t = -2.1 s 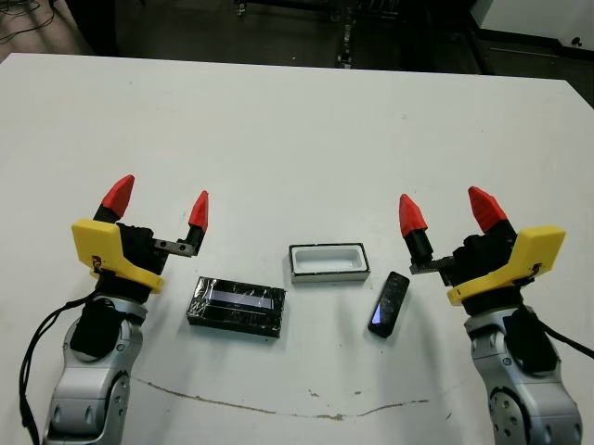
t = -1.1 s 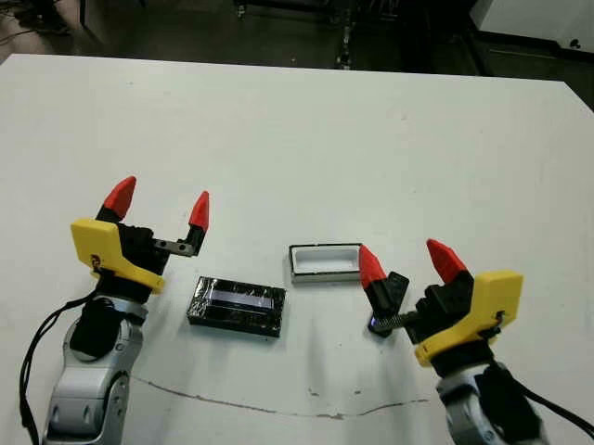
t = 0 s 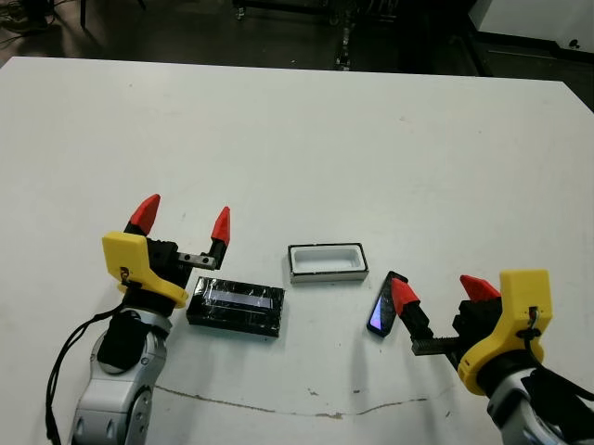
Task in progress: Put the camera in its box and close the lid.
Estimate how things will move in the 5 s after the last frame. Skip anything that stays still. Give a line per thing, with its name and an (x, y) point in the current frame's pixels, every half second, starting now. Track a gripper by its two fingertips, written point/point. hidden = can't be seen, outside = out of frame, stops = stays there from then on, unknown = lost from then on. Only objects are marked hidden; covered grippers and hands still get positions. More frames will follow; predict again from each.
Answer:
small black camera: (388, 304) (388, 304) (388, 304) (388, 304) (388, 304) (388, 304) (388, 304) (391, 304) (397, 306) (397, 306) (408, 292)
left gripper: (158, 195)/(227, 207) (161, 196)/(230, 208) (165, 198)/(233, 210) (166, 201)/(235, 213) stops
right gripper: (393, 279)/(461, 276) (382, 279)/(449, 275) (371, 279)/(436, 273) (362, 283)/(425, 276) (360, 286)/(422, 280) (357, 289)/(419, 283) (356, 292)/(418, 285) (362, 297)/(418, 291) (377, 298)/(411, 295) (382, 298)/(409, 295) (392, 284)/(419, 281)

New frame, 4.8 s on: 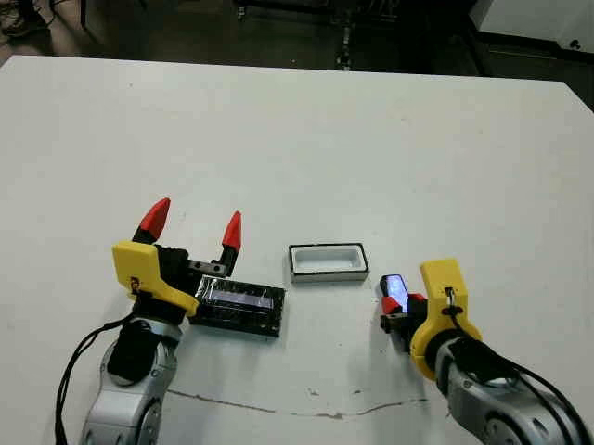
small black camera: (398, 306) (415, 266) (396, 215) (364, 201) (350, 217) (336, 232) (328, 243) (328, 248) (327, 250) stops
left gripper: (168, 198)/(239, 211) (167, 198)/(237, 211) (159, 197)/(230, 209) (151, 195)/(223, 205) (151, 195)/(222, 205) (151, 195)/(222, 205) (152, 195)/(222, 205) (154, 195)/(224, 206) stops
right gripper: (383, 299)/(409, 295) (398, 259)/(424, 255) (377, 214)/(399, 199) (347, 207)/(358, 185) (334, 224)/(342, 201) (322, 241)/(326, 217) (315, 253)/(317, 228) (315, 257)/(317, 233) (314, 261)/(316, 236) (315, 261)/(316, 237) (319, 264)/(319, 240)

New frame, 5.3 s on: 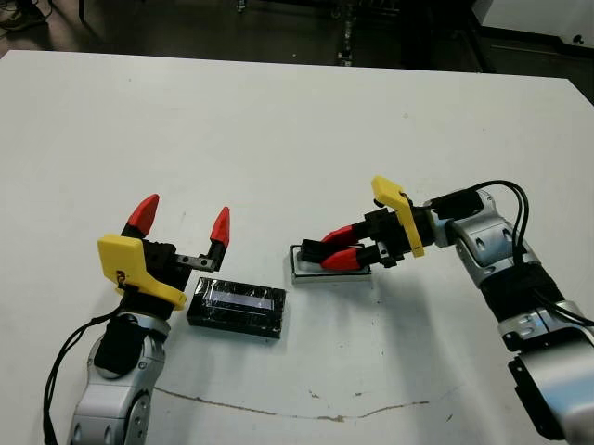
left gripper: (157, 195)/(227, 207) (157, 196)/(227, 209) (157, 196)/(227, 208) (156, 196)/(227, 207) (157, 196)/(227, 207) (158, 196)/(228, 207) (141, 181)/(213, 200) (156, 174)/(201, 213) (185, 171)/(190, 234) (209, 180)/(188, 257) (223, 213)/(201, 287)
right gripper: (321, 265)/(321, 241) (322, 267)/(323, 243) (324, 271)/(325, 244) (319, 273)/(320, 242) (325, 277)/(329, 233) (350, 219)/(364, 169) (385, 198)/(418, 179) (409, 203)/(437, 197) (428, 208)/(443, 205) (441, 212)/(446, 210) (440, 212)/(446, 210)

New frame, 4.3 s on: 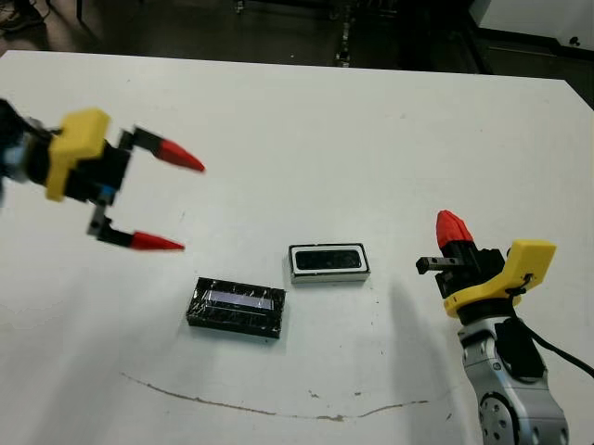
left gripper: (204, 170)/(184, 248) (218, 202)/(197, 277) (233, 235)/(210, 306) (245, 261)/(222, 331) (248, 266)/(226, 334) (251, 271)/(230, 338) (253, 275)/(233, 341) (254, 277)/(234, 343) (255, 279)/(236, 345) (254, 274)/(241, 338) (252, 263)/(254, 318)

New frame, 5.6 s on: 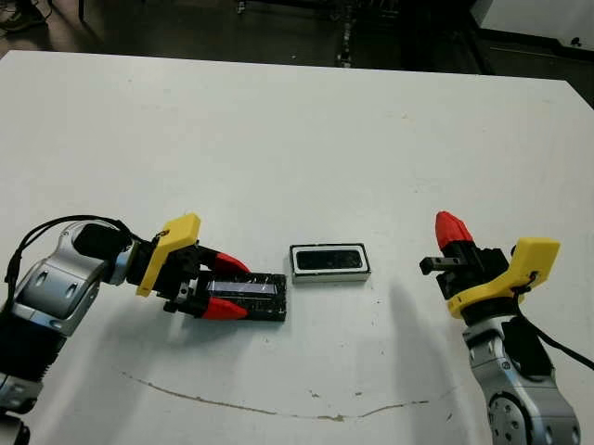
glossy black box lid: (240, 295) (252, 255) (263, 216) (274, 225) (284, 246) (296, 250) (303, 254) (305, 256) (310, 256) (318, 257) (325, 258)
left gripper: (250, 273)/(247, 313) (255, 234)/(262, 271) (261, 194)/(276, 229) (271, 204)/(288, 236) (283, 226)/(299, 256) (294, 230)/(307, 261) (303, 235)/(314, 266) (306, 236)/(315, 268) (310, 237)/(320, 269) (317, 237)/(327, 272) (324, 237)/(335, 274)

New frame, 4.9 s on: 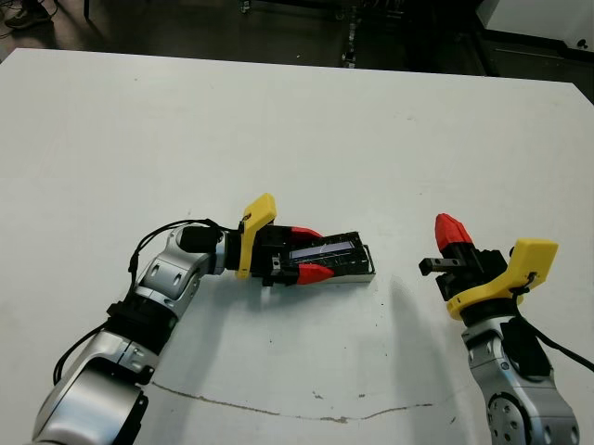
glossy black box lid: (324, 258) (331, 258) (339, 258) (341, 259) (343, 261) (340, 262) (334, 262) (323, 259) (329, 260) stops
left gripper: (323, 237)/(333, 273) (330, 238)/(342, 274) (337, 238)/(351, 274) (342, 238)/(355, 276) (346, 242)/(355, 280) (345, 241)/(351, 285) (341, 237)/(346, 292) (281, 223)/(286, 279) (188, 195)/(204, 247) (219, 142)/(261, 174) (321, 177)/(348, 199)

